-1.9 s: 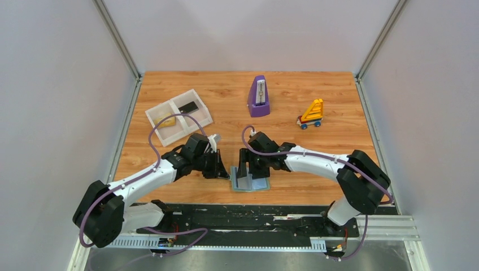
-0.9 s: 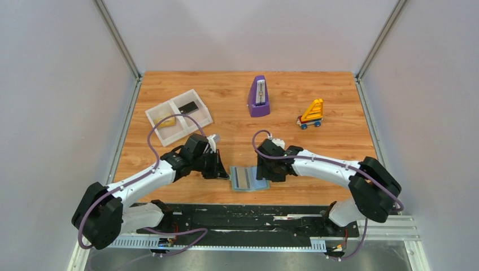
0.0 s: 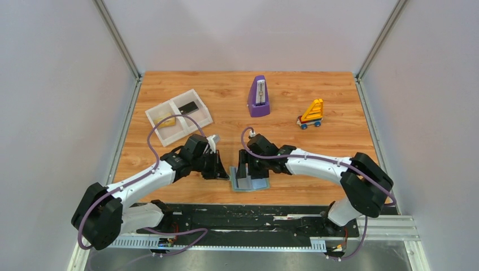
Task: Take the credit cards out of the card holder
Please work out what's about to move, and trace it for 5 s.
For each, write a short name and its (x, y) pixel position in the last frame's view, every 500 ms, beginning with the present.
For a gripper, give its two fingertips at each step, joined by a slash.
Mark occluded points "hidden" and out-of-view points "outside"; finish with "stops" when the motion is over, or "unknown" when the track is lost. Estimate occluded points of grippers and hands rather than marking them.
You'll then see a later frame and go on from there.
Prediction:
teal card holder: (250, 179) (249, 179) (248, 179) (248, 178) (248, 178) (248, 177) (248, 177) (246, 173) (245, 171) (242, 173) (239, 175)
robot's left gripper: (228, 178)/(228, 178) (228, 178)/(228, 178) (228, 178)/(228, 178) (227, 178)/(227, 178) (227, 178)/(227, 178) (228, 178)/(228, 178) (228, 177)/(228, 177) (227, 178)/(227, 178) (227, 178)/(227, 178) (222, 180)/(222, 180) (212, 171)/(219, 170)
robot's right gripper: (237, 177)/(251, 177) (237, 179)/(252, 179) (236, 180)/(251, 180) (240, 178)/(256, 178) (254, 179)/(270, 179) (239, 181)/(256, 178) (237, 184)/(252, 182) (242, 182)/(257, 180) (245, 179)/(261, 176) (252, 172)/(268, 170) (253, 167)/(262, 167)

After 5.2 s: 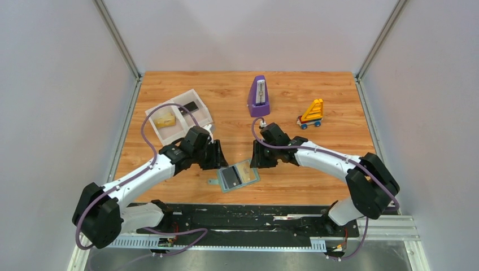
robot's left gripper: (221, 167)/(228, 165) (234, 165)/(239, 163) (232, 172)/(236, 171) (237, 172)/(241, 171) (239, 176)/(242, 176) (241, 176)/(244, 176) (242, 177)/(243, 176) (242, 176)/(242, 176) (238, 178)/(238, 178) stops
robot's right gripper: (251, 166)/(258, 166) (250, 169)/(255, 169) (252, 183)/(256, 184) (251, 175)/(255, 176) (251, 178)/(254, 179) (252, 181)/(255, 181) (253, 181)/(255, 181) (253, 180)/(255, 181) (253, 180)/(256, 181) (254, 178)/(257, 178) (252, 176)/(254, 177)

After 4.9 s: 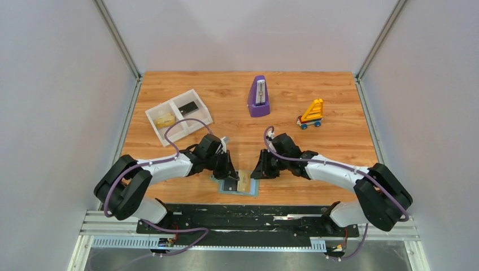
gold credit card: (244, 181) (238, 178) (235, 176) (236, 177) (236, 177) (236, 177) (236, 177) (238, 177) stops
robot's left gripper: (239, 178)/(239, 178) (234, 175)/(234, 175) (229, 168)/(229, 168) (225, 165)/(228, 165) (224, 173)/(230, 173) (228, 176)/(233, 175) (230, 176)/(235, 175) (232, 179)/(237, 177) (235, 174)/(239, 172) (227, 177)/(232, 175) (229, 174)/(234, 173)
robot's right gripper: (251, 176)/(254, 177) (252, 176)/(254, 176) (247, 168)/(251, 167) (244, 161)/(249, 160) (241, 169)/(243, 170) (244, 177)/(246, 178) stops

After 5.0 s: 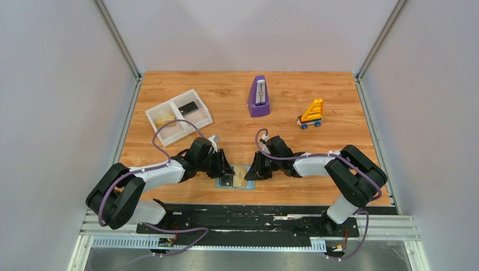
gold credit card: (240, 177) (240, 177) (240, 176) (236, 174) (234, 171) (239, 178) (241, 182) (242, 183) (240, 171) (239, 150) (242, 149)
robot's left gripper: (229, 174)/(234, 173) (234, 173)/(238, 172) (236, 174)/(237, 174) (229, 169)/(229, 169) (231, 168)/(231, 168) (237, 175)/(237, 175) (238, 179)/(238, 179) (238, 177)/(240, 177) (226, 157)/(237, 160) (222, 155)/(231, 155) (231, 152)/(234, 151)
robot's right gripper: (246, 177)/(247, 178) (246, 177)/(247, 178) (246, 177)/(247, 178) (246, 177)/(248, 178) (242, 169)/(249, 168) (247, 172)/(254, 166) (249, 177)/(251, 174) (249, 176)/(249, 175) (247, 165)/(248, 165) (249, 146)/(249, 146) (251, 148)/(252, 148)

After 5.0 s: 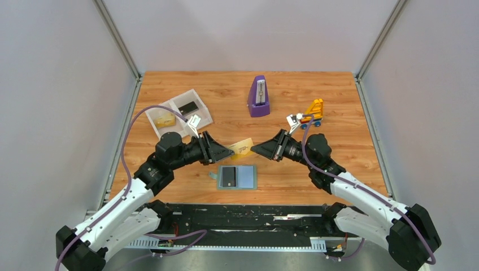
gold credit card: (242, 149) (245, 150) (246, 152) (240, 145) (209, 126) (176, 114) (165, 120) stops
robot's left gripper: (230, 152)/(234, 151) (234, 148)/(234, 148) (235, 147)/(237, 146) (236, 145)/(236, 145) (198, 108)/(198, 108) (161, 102)/(161, 102) (157, 113)/(157, 113) (158, 111)/(158, 111) (158, 112)/(159, 111) (146, 103)/(155, 96) (173, 110)/(183, 104)
robot's right gripper: (251, 148)/(251, 148) (255, 150)/(255, 150) (256, 155)/(256, 155) (256, 155)/(257, 157) (261, 163)/(265, 163) (263, 168)/(270, 165) (260, 165)/(269, 162) (257, 163)/(268, 161) (256, 161)/(267, 160) (253, 157)/(266, 157) (251, 161)/(264, 163)

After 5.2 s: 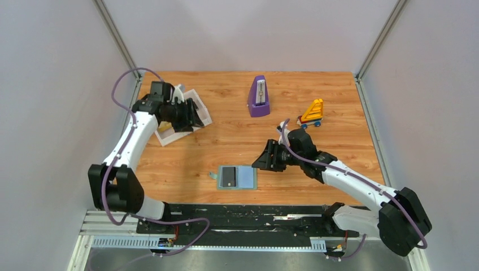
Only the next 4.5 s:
robot's left gripper: (193, 130)/(203, 126) (208, 165)/(217, 163) (210, 175)/(219, 172) (217, 176)/(221, 175) (215, 176)/(220, 175) (225, 169)/(229, 169) (225, 178)/(227, 177) stops
robot's right gripper: (253, 165)/(260, 167) (241, 168)/(247, 170) (235, 172)/(240, 173) (235, 173)/(239, 174) (236, 173)/(239, 174) stops

